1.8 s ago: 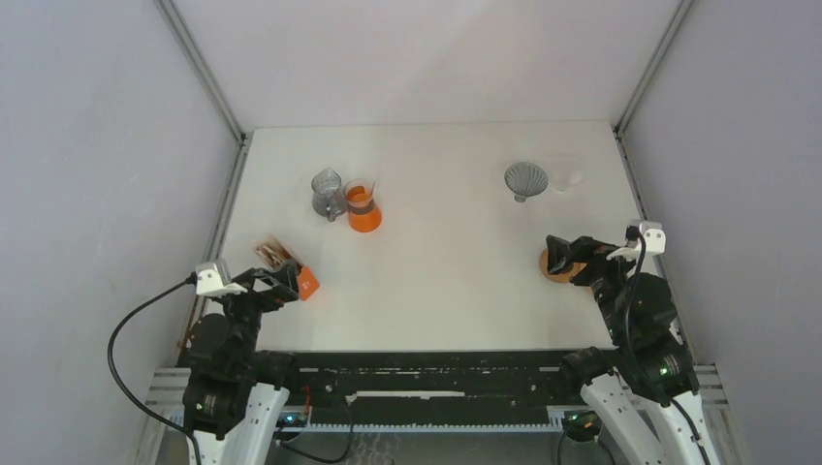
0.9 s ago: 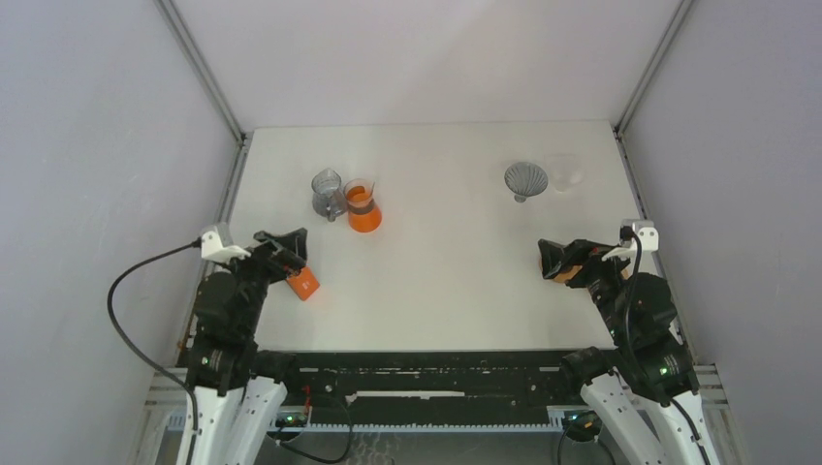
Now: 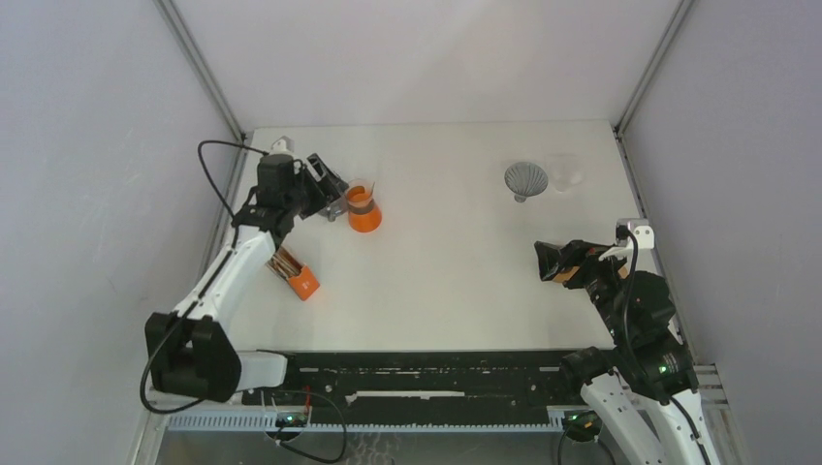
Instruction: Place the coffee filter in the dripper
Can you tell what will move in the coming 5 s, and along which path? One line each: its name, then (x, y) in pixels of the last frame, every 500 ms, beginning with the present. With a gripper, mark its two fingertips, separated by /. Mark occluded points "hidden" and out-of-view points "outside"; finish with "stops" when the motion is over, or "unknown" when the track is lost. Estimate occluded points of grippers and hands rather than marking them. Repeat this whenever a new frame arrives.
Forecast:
orange glass carafe: (362, 207) (362, 207) (365, 208) (369, 209) (398, 211) (424, 213) stops
robot's left gripper: (324, 199)/(346, 185) (333, 194)/(351, 186) (340, 196)/(352, 192) (352, 197)/(354, 197) (377, 192)/(377, 192) (410, 198)/(410, 198) (411, 204)/(411, 204) (410, 204)/(414, 204) (396, 188)/(413, 189) (331, 197)/(369, 198) (276, 236)/(319, 235)
robot's right gripper: (538, 242)/(574, 241) (537, 242)/(573, 242) (536, 243)/(572, 242) (535, 243)/(571, 242) (535, 243)/(572, 242) (535, 244)/(571, 243) (535, 244)/(571, 243) (534, 244)/(570, 243) (531, 246)/(567, 245) (527, 248)/(563, 250) (522, 246)/(559, 250)

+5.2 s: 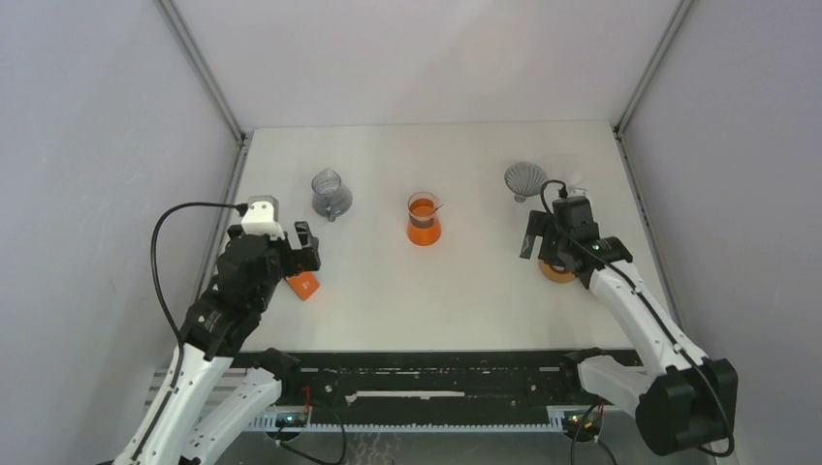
wooden ring holder: (559, 265) (559, 265) (559, 265) (555, 265) (532, 243) (499, 223) (462, 208) (436, 203) (427, 204) stops
robot's right gripper: (527, 248)/(563, 255) (533, 249)/(563, 256) (533, 258)/(556, 262) (537, 259)/(549, 261) (516, 247)/(527, 246) (476, 205)/(487, 200) (440, 207)/(449, 200) (417, 211)/(425, 203) (412, 214)/(419, 206) (410, 217)/(422, 203) (401, 216)/(419, 196)

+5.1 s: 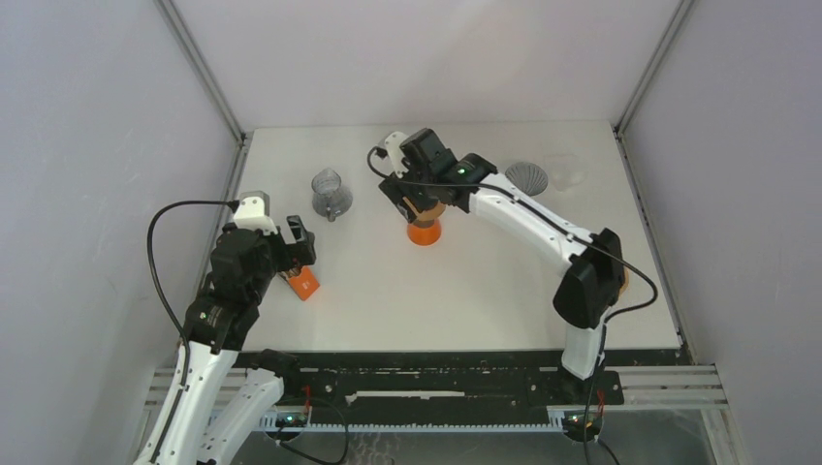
robot's right gripper: (403, 210)/(425, 189) (428, 199)/(456, 187) (422, 202)/(452, 194) (421, 206)/(450, 198) (417, 206)/(446, 198) (418, 206)/(447, 198) (454, 184)/(487, 179) (523, 161)/(556, 168) (571, 163)/(599, 179) (576, 170)/(596, 184) (577, 178)/(586, 185)

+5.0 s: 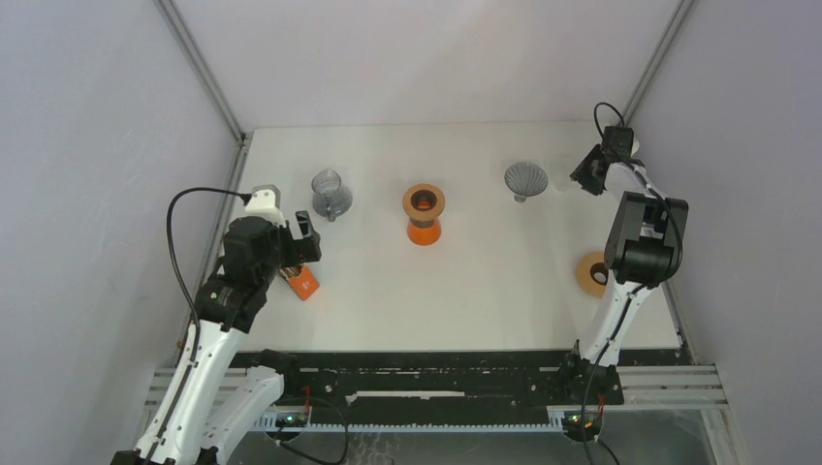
clear glass dripper: (564, 172) (565, 171) (568, 159) (546, 150) (492, 161) (454, 169) (432, 176) (425, 181) stops
robot's left gripper: (277, 239)/(316, 235) (276, 239)/(315, 234) (275, 238)/(314, 234) (276, 238)/(315, 234) (291, 236)/(328, 233) (318, 213)/(349, 204) (351, 198)/(376, 187) (375, 181)/(396, 172) (390, 175)/(406, 168) (399, 178)/(409, 174) (404, 187)/(410, 185)
robot's right gripper: (577, 178)/(586, 185) (583, 179)/(583, 179) (589, 164)/(589, 164) (566, 157)/(566, 157) (505, 158)/(505, 158) (466, 168)/(466, 168) (449, 170)/(449, 170) (439, 179)/(439, 179) stops

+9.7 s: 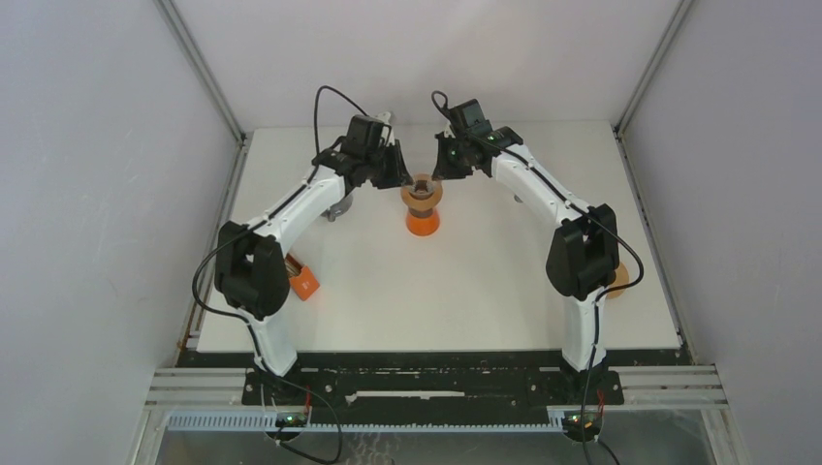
robot's left gripper: (409, 183)/(413, 183) (409, 189)/(421, 187) (397, 183)/(412, 180) (378, 183)/(402, 178) (328, 202)/(361, 191) (274, 245)/(304, 225) (262, 259)/(279, 241) (268, 256)/(277, 245) (270, 255)/(278, 247) (275, 252)/(281, 246) (278, 258)/(284, 253)
robot's right gripper: (437, 180)/(437, 180) (438, 190)/(444, 190) (436, 186)/(448, 185) (431, 183)/(454, 182) (447, 187)/(479, 184) (458, 221)/(489, 216) stops

